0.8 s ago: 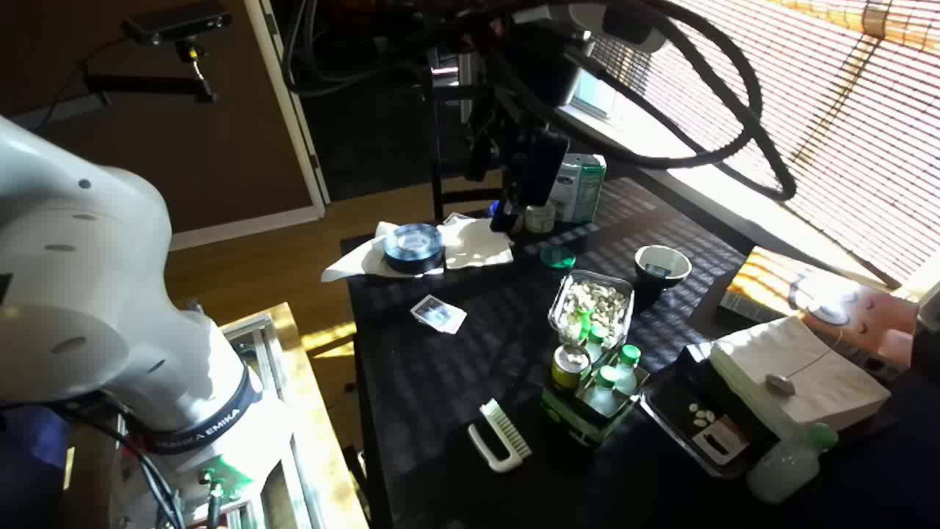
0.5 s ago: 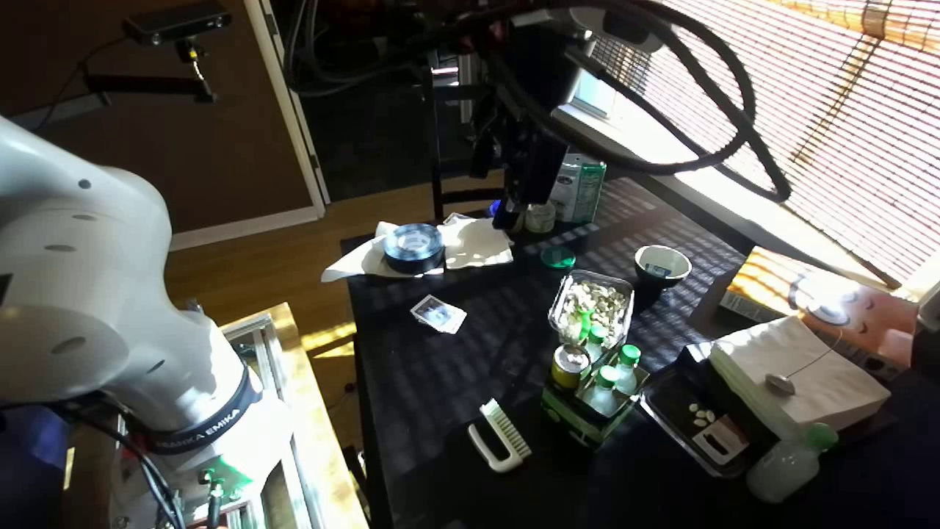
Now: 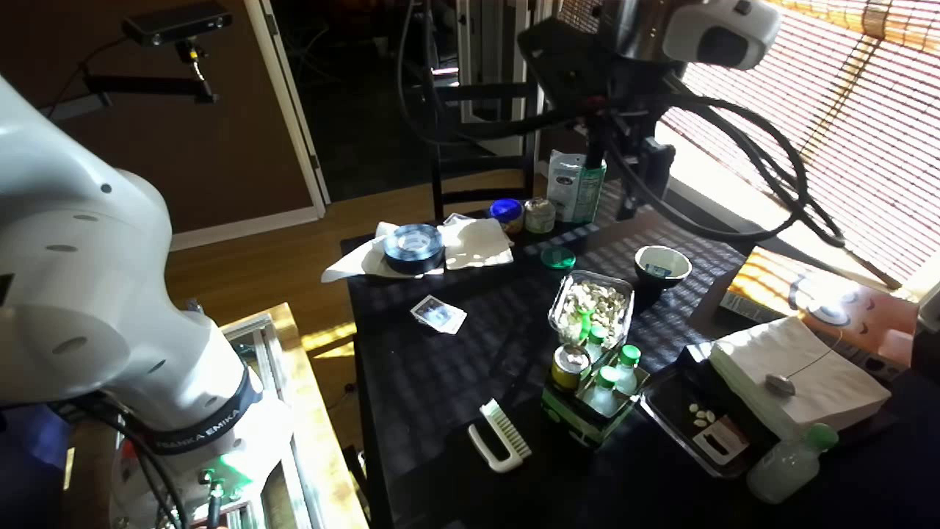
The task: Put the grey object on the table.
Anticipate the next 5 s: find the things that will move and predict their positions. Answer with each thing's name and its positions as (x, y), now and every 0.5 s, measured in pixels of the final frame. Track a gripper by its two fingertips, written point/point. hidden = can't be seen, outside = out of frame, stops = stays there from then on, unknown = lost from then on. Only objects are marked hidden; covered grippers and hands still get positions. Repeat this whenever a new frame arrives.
small grey object: (780, 385) (780, 385) (780, 385) (780, 385) (780, 385) (780, 385) (780, 385) (780, 385) (782, 381) (786, 371) (776, 342)
gripper: (623, 218)/(594, 172) (744, 254)/(692, 218) (755, 259)/(702, 223) (752, 261)/(701, 225) (766, 333)/(721, 295) (808, 396)/(766, 352) (821, 395)/(781, 350) (804, 396)/(769, 355) (796, 408)/(767, 370) (785, 405)/(771, 384) (788, 355)/(773, 337)

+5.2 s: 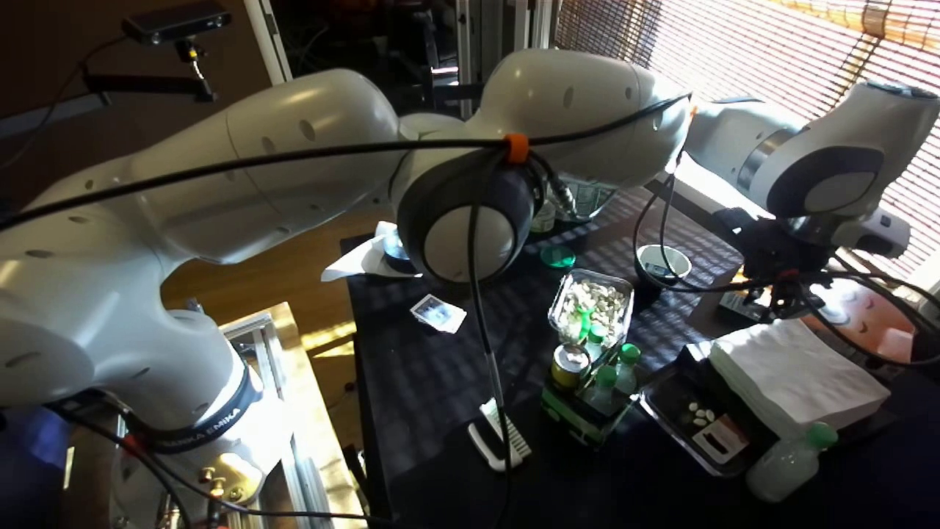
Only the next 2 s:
small grey object: (758, 310) (695, 295) (677, 316) (667, 318) (661, 319)
gripper: (764, 325)/(750, 309) (702, 308)/(690, 294) (677, 327)/(667, 313) (670, 317)/(660, 304) (674, 329)/(665, 316)

